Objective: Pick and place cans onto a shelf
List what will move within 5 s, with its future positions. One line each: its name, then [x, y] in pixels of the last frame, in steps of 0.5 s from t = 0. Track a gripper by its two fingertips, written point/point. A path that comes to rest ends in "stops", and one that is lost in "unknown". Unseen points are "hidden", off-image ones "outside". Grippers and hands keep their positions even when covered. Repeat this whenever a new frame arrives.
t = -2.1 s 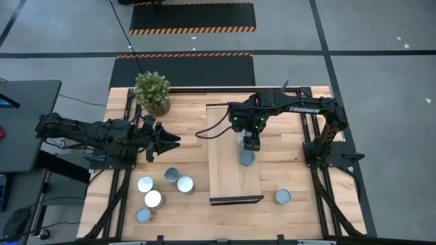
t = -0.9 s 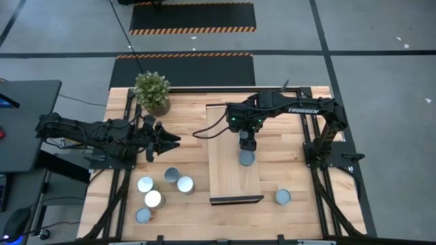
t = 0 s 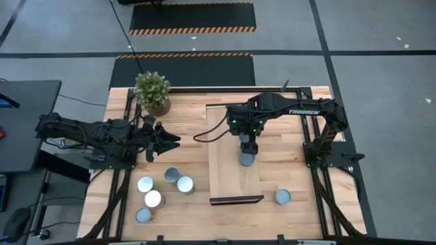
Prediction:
tall olive-green can: [172, 176] [172, 176] [172, 176] [172, 176] [172, 176] [172, 176] hidden hidden hidden [174, 171] [178, 157]
robot's left gripper: [181, 139]/[180, 144] [181, 139]/[180, 144] [181, 138]/[180, 145] [178, 152]/[176, 159] [173, 171]/[171, 179] [166, 174]/[164, 185] [172, 167]/[168, 186] [173, 166]/[169, 184] [175, 168]/[173, 184] [174, 163]/[174, 177] [171, 150]/[174, 163]
robot's right gripper: [244, 150]/[246, 132] [240, 142]/[242, 123] [236, 139]/[240, 121] [226, 141]/[231, 122] [221, 156]/[225, 136] [218, 169]/[222, 148] [223, 172]/[227, 151] [226, 176]/[230, 154] [227, 175]/[230, 154] [227, 175]/[231, 154] [242, 149]/[248, 129]

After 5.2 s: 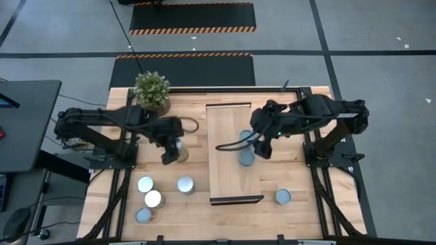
tall olive-green can: [179, 151] [202, 131] [218, 123] [223, 119] stops
robot's left gripper: [176, 141]/[180, 154] [198, 121]/[204, 134] [216, 114]/[222, 126] [221, 109]/[227, 122] [223, 106]/[229, 123] [222, 101]/[228, 118] [216, 96]/[222, 114] [217, 105]/[220, 119] [215, 116]/[216, 126] [199, 133]/[201, 139] [185, 127]/[187, 133]
robot's right gripper: [247, 141]/[253, 122] [256, 124]/[262, 106] [262, 125]/[267, 108] [259, 131]/[262, 113] [257, 129]/[261, 112] [257, 125]/[261, 108] [256, 123]/[261, 106] [256, 123]/[261, 106] [256, 123]/[261, 106] [255, 122]/[259, 106] [241, 122]/[246, 106]

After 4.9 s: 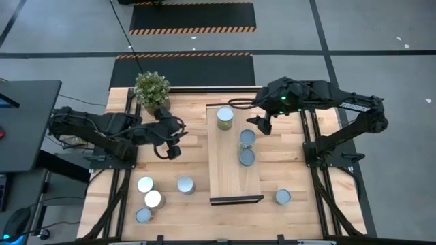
tall olive-green can: [225, 119] [226, 118] [227, 118] [229, 117] [234, 115] [235, 112] [238, 113] [242, 114] stops
robot's left gripper: [186, 127]/[188, 132] [184, 131]/[187, 135] [186, 135]/[189, 139] stops
robot's right gripper: [246, 121]/[251, 105] [223, 121]/[227, 102] [218, 123]/[222, 105] [225, 120]/[229, 103] [231, 117]/[236, 100] [232, 114]/[237, 97] [237, 117]/[241, 100] [240, 115]/[242, 98] [240, 117]/[241, 99] [234, 119]/[234, 100] [242, 118]/[242, 98]

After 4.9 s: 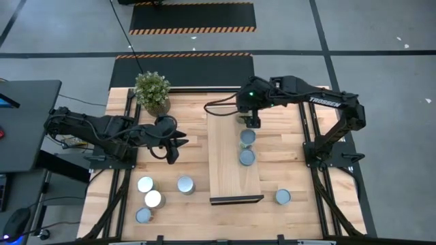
robot's left gripper: [187, 136]/[189, 141] [187, 136]/[189, 141] [187, 136]/[189, 141] [187, 141]/[189, 146] [176, 168]/[177, 179] [175, 176]/[186, 185] [176, 194]/[187, 202] [172, 193]/[184, 200] [177, 187]/[190, 193] [182, 184]/[194, 190] [172, 184]/[181, 195]
robot's right gripper: [240, 117]/[240, 98] [251, 114]/[251, 95] [252, 110]/[254, 91] [253, 107]/[255, 88] [261, 107]/[266, 87] [265, 107]/[271, 87] [266, 101]/[272, 80] [266, 101]/[271, 80] stops

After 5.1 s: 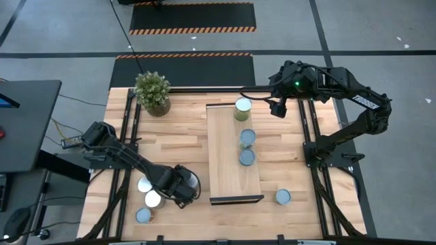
robot's left gripper: [172, 184]/[181, 195] [170, 182]/[181, 192] [174, 178]/[185, 188] [173, 176]/[187, 186] [170, 177]/[185, 186] [172, 175]/[185, 187] [175, 181]/[186, 195] [183, 185]/[196, 195] [184, 180]/[197, 191] [186, 175]/[200, 183] [187, 176]/[199, 182]
robot's right gripper: [263, 99]/[269, 79] [258, 95]/[265, 75] [249, 84]/[259, 64] [245, 73]/[256, 53] stops

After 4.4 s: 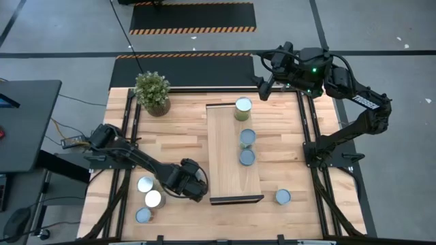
grey can with silver lid: [195, 178] hidden hidden hidden [195, 127] [205, 122] [214, 117] [221, 114] stops
robot's left gripper: [186, 175]/[200, 184] [187, 175]/[200, 182] [183, 172]/[195, 180] [182, 144]/[186, 158] [196, 115]/[196, 129] [213, 107]/[211, 121] [219, 109]/[215, 123] [221, 107]/[218, 121] [220, 107]/[217, 121] [216, 110]/[215, 124] [216, 108]/[218, 122]
robot's right gripper: [244, 73]/[256, 54] [244, 73]/[256, 54] [244, 73]/[256, 54] [243, 79]/[253, 60] [249, 92]/[257, 74] [251, 95]/[258, 78] [251, 95]/[259, 79] [250, 95]/[259, 79] [248, 90]/[256, 74] [247, 84]/[254, 69] [247, 84]/[254, 69]

